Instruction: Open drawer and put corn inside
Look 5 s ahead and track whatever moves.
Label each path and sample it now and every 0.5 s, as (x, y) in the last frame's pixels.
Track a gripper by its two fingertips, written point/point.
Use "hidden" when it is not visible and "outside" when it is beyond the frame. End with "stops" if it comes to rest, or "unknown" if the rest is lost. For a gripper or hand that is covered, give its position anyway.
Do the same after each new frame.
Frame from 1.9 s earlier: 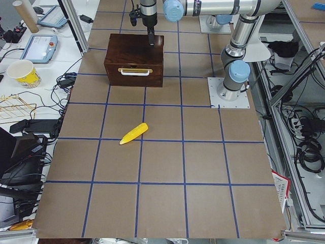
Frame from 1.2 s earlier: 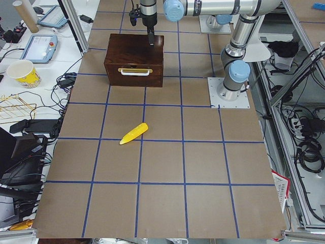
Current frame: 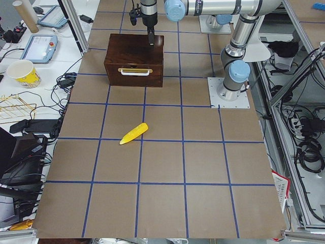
robot's left gripper: (152, 48)/(151, 37) (148, 53)/(147, 42) (143, 66)/(141, 55) (140, 81)/(140, 69) (136, 85)/(137, 71) (131, 88)/(132, 74) (130, 86)/(132, 73) (130, 86)/(131, 72) (130, 87)/(132, 73) (131, 88)/(132, 74) (131, 90)/(132, 76)

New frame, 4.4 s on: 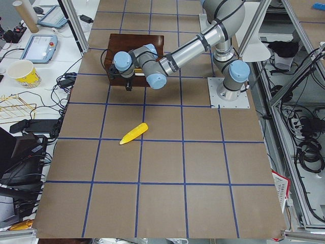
wooden drawer with white handle: (135, 72) (135, 73) (135, 73) (135, 73) (134, 74) (134, 76) (134, 76) (134, 77) (134, 79) stops
robot's left gripper: (131, 88)/(132, 74) (131, 90)/(132, 76) (130, 90)/(132, 77) (130, 92)/(132, 79) (130, 94)/(132, 81) (130, 97)/(133, 83) (130, 98)/(132, 84) (129, 100)/(132, 86) (129, 105)/(132, 91) (127, 105)/(130, 91) (127, 106)/(130, 92)

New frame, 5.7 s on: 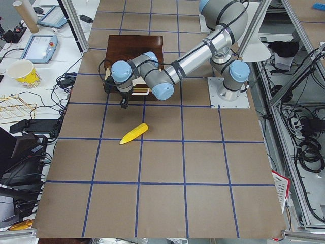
yellow corn cob: (135, 133) (135, 133) (135, 133) (135, 133) (135, 133) (135, 133) (135, 133) (135, 133) (134, 132) (132, 131) (130, 127)
robot's left gripper: (126, 106)/(130, 92) (130, 113)/(130, 97) (135, 120)/(131, 105) (140, 129)/(134, 115) (141, 138)/(135, 126) (140, 137)/(133, 125) (139, 136)/(132, 124) (139, 137)/(133, 125) (138, 135)/(135, 129) (137, 133)/(134, 128) (135, 128)/(132, 124)

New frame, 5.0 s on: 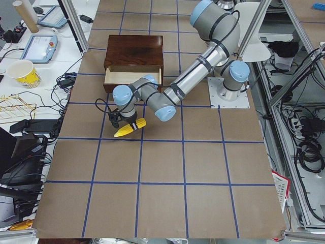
yellow corn cob: (131, 127) (128, 115) (126, 101) (126, 85) (127, 71) (128, 74) (129, 78) (130, 79) stops
robot's left gripper: (135, 129)/(133, 124) (131, 114)/(130, 110) (128, 97)/(126, 93) (126, 82)/(125, 78) (131, 74)/(131, 70) (133, 77)/(134, 74) (133, 81)/(134, 78) (133, 83)/(134, 77) (130, 83)/(134, 71) (125, 70)/(128, 59) (130, 54)/(132, 43)

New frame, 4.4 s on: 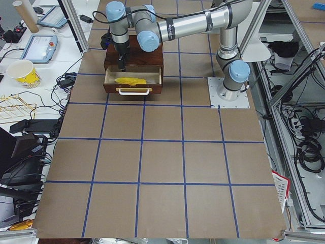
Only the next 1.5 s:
robot's left gripper: (125, 73)/(129, 61) (129, 56)/(131, 45) (136, 47)/(137, 36) (143, 44)/(144, 34)

